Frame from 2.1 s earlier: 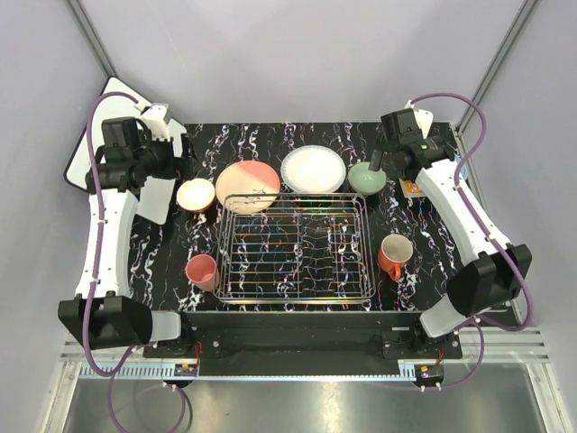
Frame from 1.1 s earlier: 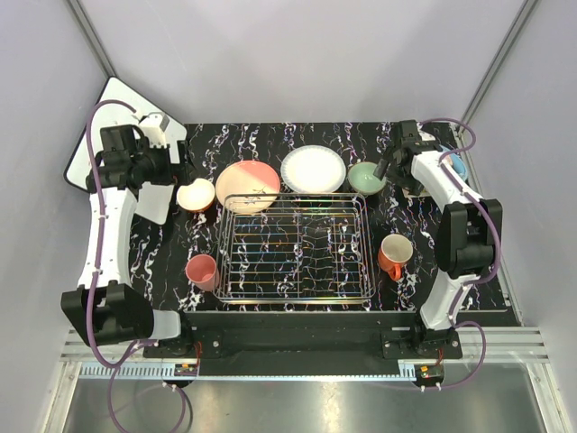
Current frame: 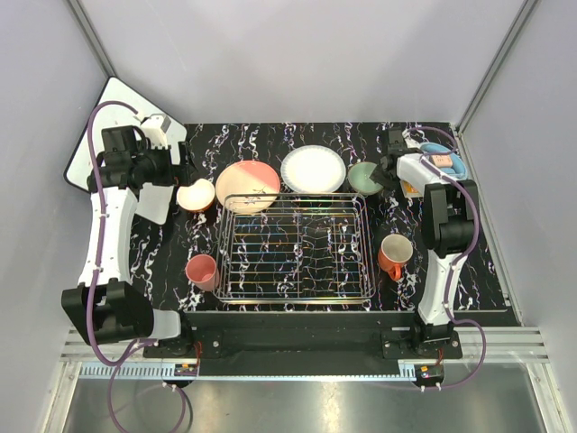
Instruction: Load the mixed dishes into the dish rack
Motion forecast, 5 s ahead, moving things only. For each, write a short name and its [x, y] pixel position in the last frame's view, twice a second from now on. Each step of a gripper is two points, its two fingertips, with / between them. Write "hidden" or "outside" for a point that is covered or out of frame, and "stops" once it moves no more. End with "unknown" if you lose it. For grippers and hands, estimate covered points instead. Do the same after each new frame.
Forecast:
green bowl: [366, 179] [363, 175] [366, 175] hidden hidden hidden hidden [346, 224] stops
robot's left gripper: [171, 172]/[200, 174] [171, 173]/[199, 175] [173, 175]/[201, 176] [176, 178]/[203, 179] [176, 180]/[204, 182] [176, 180]/[203, 182] [177, 184]/[204, 187] [191, 199]/[218, 207] [184, 199]/[209, 208] [194, 203]/[211, 210] [204, 206]/[204, 206]
robot's right gripper: [377, 182]/[385, 187] [379, 184]/[380, 185] [394, 176]/[395, 176] [396, 197]/[397, 197] [374, 203]/[375, 203] [363, 215]/[364, 215] [346, 221]/[362, 214] [343, 184]/[373, 185] [363, 182]/[392, 187] [369, 183]/[395, 188] [375, 185]/[396, 190]

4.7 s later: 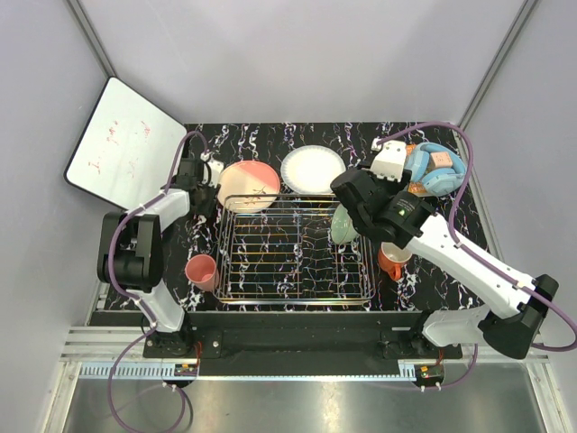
orange bowl with white interior: hidden [193, 200] [195, 133] [285, 237] [332, 258] [351, 259] [353, 262] [349, 269] stops
robot's left gripper: [198, 206]/[208, 210] [203, 206]/[204, 206] [208, 144]/[208, 144] [293, 239]/[293, 239] [344, 261]/[344, 261] [366, 246]/[366, 246] [362, 252]/[362, 252] [355, 260]/[358, 257] [350, 260]/[366, 245] [357, 223]/[374, 221] [232, 134]/[255, 135]
robot's right gripper: [373, 184]/[396, 188] [379, 188]/[398, 192] [389, 193]/[406, 197] [418, 194]/[435, 201] [425, 199]/[439, 206] [423, 204]/[435, 210] [426, 205]/[438, 212] [425, 207]/[437, 213] [421, 211]/[434, 218] [410, 206]/[428, 215] [387, 168]/[410, 179]

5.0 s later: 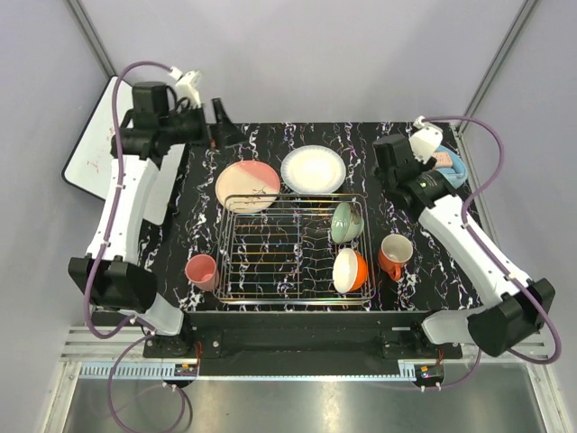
white plate: [313, 170] [313, 170] [313, 170] [313, 170] [313, 170] [313, 170] [313, 170] [317, 171] [316, 169] [315, 169] [325, 162]
robot's left gripper: [225, 139]/[247, 138] [192, 168]/[219, 167] [207, 150]/[236, 152] [228, 134]/[255, 142] [251, 146]/[274, 153] [272, 160]/[294, 166] [281, 167]/[303, 172] [289, 173]/[310, 178] [289, 173]/[310, 179] [285, 177]/[306, 182] [224, 116]/[243, 113]
robot's right gripper: [384, 166]/[407, 177] [349, 171]/[381, 179] [354, 160]/[383, 168] [347, 153]/[372, 163] [337, 168]/[360, 178] [332, 170]/[352, 182] [330, 167]/[346, 180] [328, 166]/[342, 180] [336, 175]/[338, 176] [336, 172]/[336, 172] [347, 163]/[348, 163]

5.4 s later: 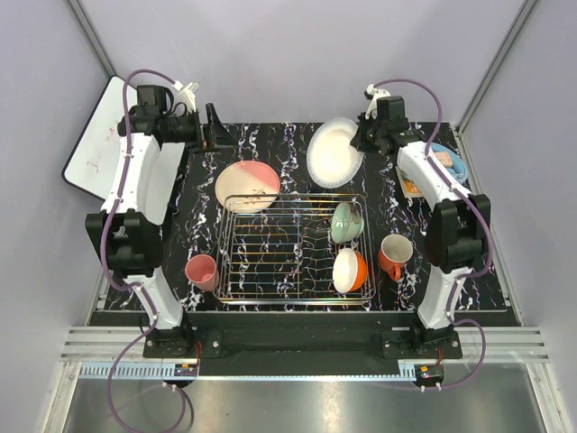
white plate: [335, 152] [312, 159] [322, 176] [319, 187] [313, 194] [308, 191] [302, 189] [305, 191] [311, 194] stops
robot's left gripper: [220, 148]/[237, 143] [216, 167]/[235, 163] [214, 172]/[234, 167] [215, 175]/[235, 170] [216, 176]/[236, 171] [217, 178]/[237, 173] stops
robot's right gripper: [354, 143]/[355, 143] [328, 143]/[329, 142] [333, 161]/[333, 160] [330, 172]/[330, 171] [321, 178]/[321, 178] [310, 188]/[310, 187] [297, 178]/[296, 177] [300, 181]/[300, 180] [311, 185]/[311, 184] stops

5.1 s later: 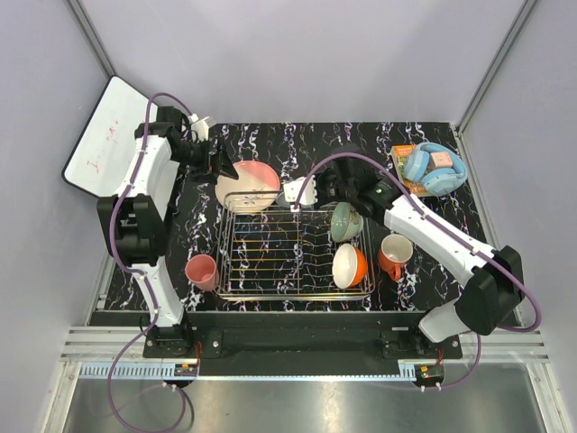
pink and cream plate: [248, 187] [248, 187] [248, 187] [248, 187] [248, 187] [248, 187] [248, 187] [248, 187] [249, 187] [255, 187] [266, 187]
robot's left gripper: [218, 182]/[238, 176] [219, 182]/[238, 176] [219, 182]/[238, 176] [219, 182]/[238, 176] [219, 182]/[238, 177] [218, 181]/[238, 176] [213, 150]/[234, 146] [200, 182]/[224, 176] [212, 190]/[233, 186] [225, 188]/[231, 187] [239, 180]/[239, 180]
robot's right gripper: [312, 180]/[312, 180] [318, 189]/[318, 189] [319, 188]/[319, 187] [315, 196]/[317, 187] [316, 200]/[326, 170] [329, 199]/[344, 167] [332, 125]/[366, 108] [307, 131]/[333, 127] [302, 146]/[321, 147] [299, 158]/[315, 162] [294, 169]/[308, 174]

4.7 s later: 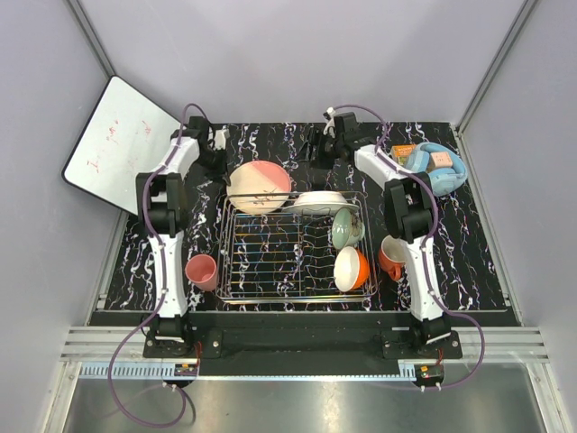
pink and cream plate: [259, 188] [271, 186] [278, 187] [286, 188] [287, 186] [283, 166] [301, 131] [332, 138] [348, 189] [345, 227] [333, 237]
robot's left gripper: [230, 184]/[230, 184] [247, 178]/[247, 178] [249, 177]/[249, 177] [260, 179]/[260, 179] [265, 177]/[265, 177] [236, 158]/[258, 158] [208, 160]/[231, 162] [230, 194]/[251, 203] [228, 190]/[249, 204] [233, 193]/[254, 208] [234, 193]/[254, 208]
robot's right gripper: [295, 161]/[310, 166] [294, 172]/[306, 178] [294, 171]/[302, 178] [295, 173]/[301, 181] [298, 177]/[299, 179] [287, 162]/[289, 163] [311, 120]/[313, 120] [348, 106]/[350, 104] [359, 182]/[362, 179] [348, 220]/[349, 215] [326, 243]/[326, 238]

